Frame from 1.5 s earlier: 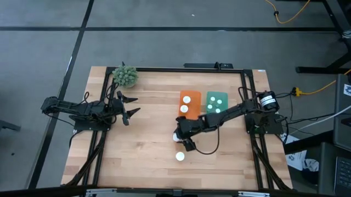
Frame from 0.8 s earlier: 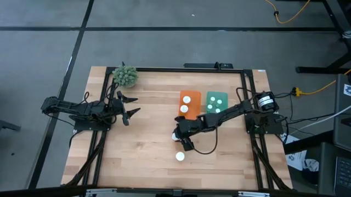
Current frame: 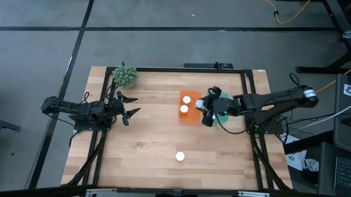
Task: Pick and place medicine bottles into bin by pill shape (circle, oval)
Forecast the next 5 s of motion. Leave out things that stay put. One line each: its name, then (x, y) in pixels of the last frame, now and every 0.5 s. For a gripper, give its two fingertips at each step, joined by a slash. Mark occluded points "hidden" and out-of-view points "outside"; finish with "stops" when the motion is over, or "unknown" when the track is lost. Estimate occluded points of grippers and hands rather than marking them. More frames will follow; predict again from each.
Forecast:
white-capped amber pill bottle: (180, 156) (180, 156) (180, 156) (180, 156) (180, 156) (180, 156) (180, 156) (180, 156) (179, 155) (184, 140) (190, 124)
robot's right gripper: (196, 108)/(199, 100) (194, 105)/(197, 99) (192, 103)/(194, 97) (189, 102)/(193, 94) (184, 110)/(186, 101) (195, 145)/(193, 135) (188, 157)/(183, 147) (183, 162)/(177, 154) (182, 161)/(176, 154) (180, 150)/(177, 143) (193, 124)/(192, 117)

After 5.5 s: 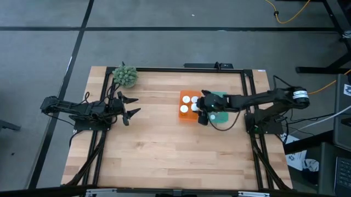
robot's left gripper: (138, 100)/(140, 108) (138, 100)/(140, 108) (138, 100)/(140, 108) (138, 100)/(140, 108) (138, 101)/(140, 110) (138, 102)/(140, 110) (138, 102)/(140, 110) (138, 102)/(140, 111) (138, 98)/(140, 106) (136, 93)/(139, 100) (137, 94)/(140, 101)
robot's right gripper: (193, 112)/(194, 105) (190, 114)/(192, 107) (190, 113)/(192, 105) (186, 109)/(189, 101) (204, 114)/(204, 105) (217, 119)/(215, 111) (218, 121)/(217, 112) (218, 119)/(218, 110) (217, 113)/(218, 105) stops

